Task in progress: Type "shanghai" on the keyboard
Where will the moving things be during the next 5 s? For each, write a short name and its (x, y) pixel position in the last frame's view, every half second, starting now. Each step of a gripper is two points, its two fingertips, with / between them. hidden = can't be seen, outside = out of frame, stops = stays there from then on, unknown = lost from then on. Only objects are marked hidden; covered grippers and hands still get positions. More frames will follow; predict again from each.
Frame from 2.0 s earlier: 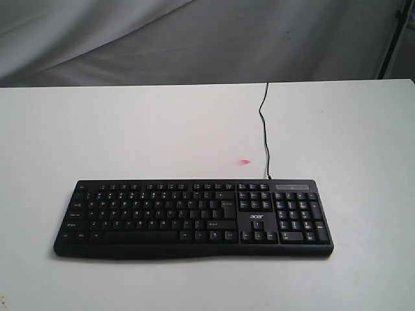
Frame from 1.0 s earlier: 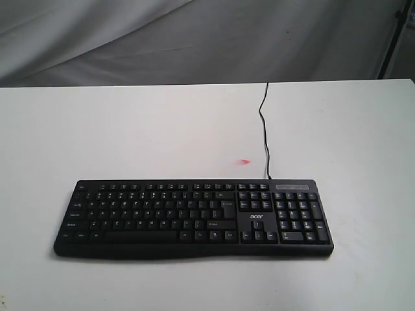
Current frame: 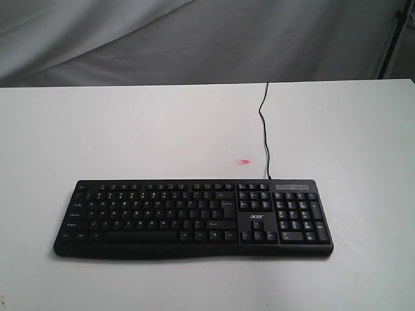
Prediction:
robot's right gripper: outside outside (138, 97)/(138, 97) (104, 161)/(104, 161) (95, 194)/(95, 194) (92, 196)/(92, 196) (86, 208)/(86, 208) (94, 209)/(94, 209) (96, 214)/(96, 214) (96, 215)/(96, 215) (96, 217)/(96, 217)

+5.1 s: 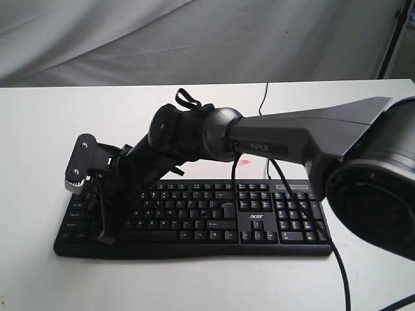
robot's right gripper: (94, 214)/(94, 214) (91, 208)/(91, 208) (110, 209)/(110, 209) (124, 204)/(124, 204) (143, 207)/(143, 207) (138, 209)/(138, 209) (139, 209)/(139, 209) (141, 213)/(141, 213) (142, 215)/(142, 215) (140, 210)/(140, 210) (133, 206)/(133, 206)

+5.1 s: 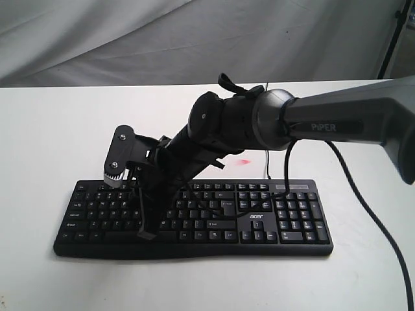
robot's right gripper: (133, 206)/(133, 206) (115, 208)/(115, 208) (98, 202)/(98, 202) (75, 201)/(75, 201) (78, 206)/(78, 206) (82, 211)/(82, 211) (83, 211)/(83, 211) (80, 215)/(80, 215) (84, 213)/(84, 213) (86, 216)/(86, 216) (84, 209)/(84, 209)

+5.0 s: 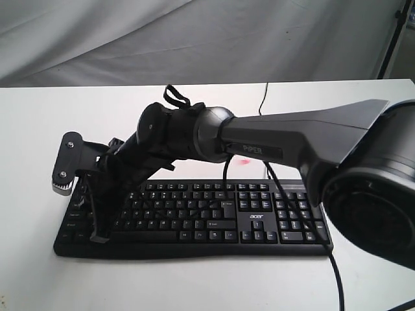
robot's right gripper: (84, 209)/(84, 209) (101, 210)/(101, 210) (146, 210)/(146, 210) (144, 213)/(144, 213) (146, 223)/(146, 223) (146, 221)/(146, 221) (145, 220)/(145, 220) (146, 224)/(146, 224) (146, 224)/(146, 224) (145, 223)/(145, 223) (140, 218)/(140, 218)

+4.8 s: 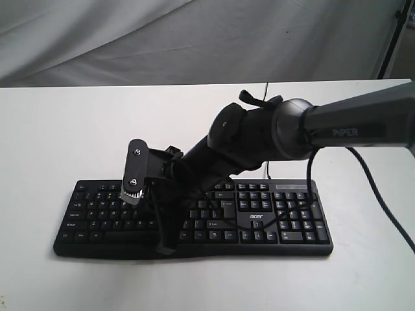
robot's right gripper: (141, 218)/(141, 218) (124, 207)/(124, 207) (117, 196)/(117, 196) (122, 208)/(122, 208) (124, 209)/(124, 209) (127, 213)/(127, 213) (131, 212)/(131, 212) (131, 215)/(131, 215) (128, 205)/(128, 205) (139, 206)/(139, 206) (140, 207)/(140, 207)

